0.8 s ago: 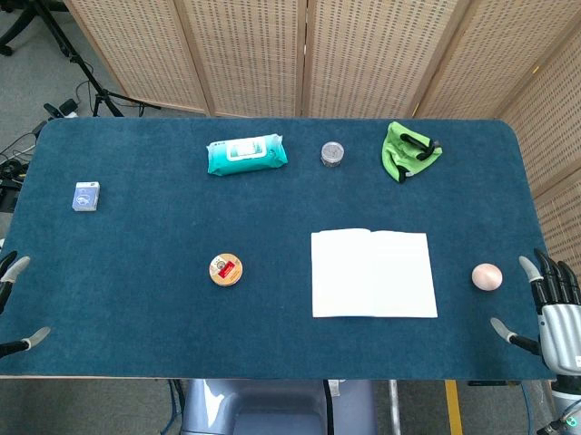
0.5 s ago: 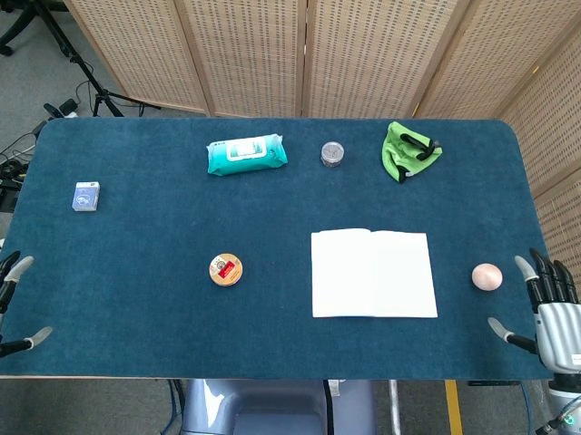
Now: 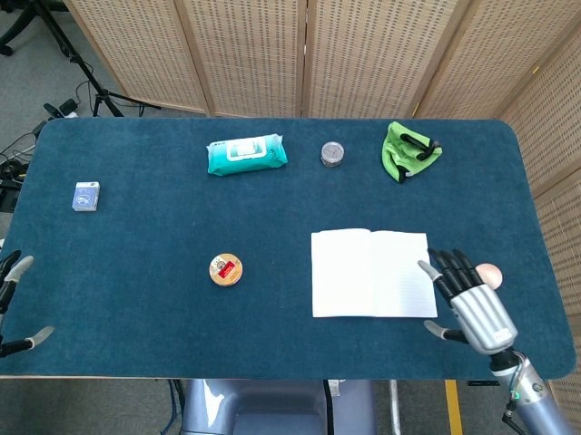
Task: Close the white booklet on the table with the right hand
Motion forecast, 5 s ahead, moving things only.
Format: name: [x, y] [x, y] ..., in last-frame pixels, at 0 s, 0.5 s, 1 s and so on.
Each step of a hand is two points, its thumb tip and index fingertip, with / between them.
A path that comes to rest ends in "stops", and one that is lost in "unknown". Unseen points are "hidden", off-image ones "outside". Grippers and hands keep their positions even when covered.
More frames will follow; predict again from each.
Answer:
white booklet: [373, 274] [373, 274] [373, 274] [373, 274] [373, 274] [373, 274] [373, 272] [373, 266] [386, 258] [408, 250] [422, 245]
left robot hand: [53, 327]/[33, 257] [50, 327]/[29, 257] [47, 326]/[24, 256] [46, 328]/[22, 256] [43, 328]/[18, 256] [41, 327]/[15, 256] [39, 328]/[12, 256] [38, 328]/[11, 256] [39, 330]/[13, 258] stops
right robot hand: [425, 322]/[419, 262] [381, 329]/[357, 279] [358, 326]/[327, 284] [351, 319]/[325, 280] [348, 314]/[324, 279] [344, 311]/[322, 278] [344, 308]/[321, 275] [347, 302]/[325, 267] [363, 292]/[349, 255] [392, 279]/[392, 243] [431, 260]/[447, 225]

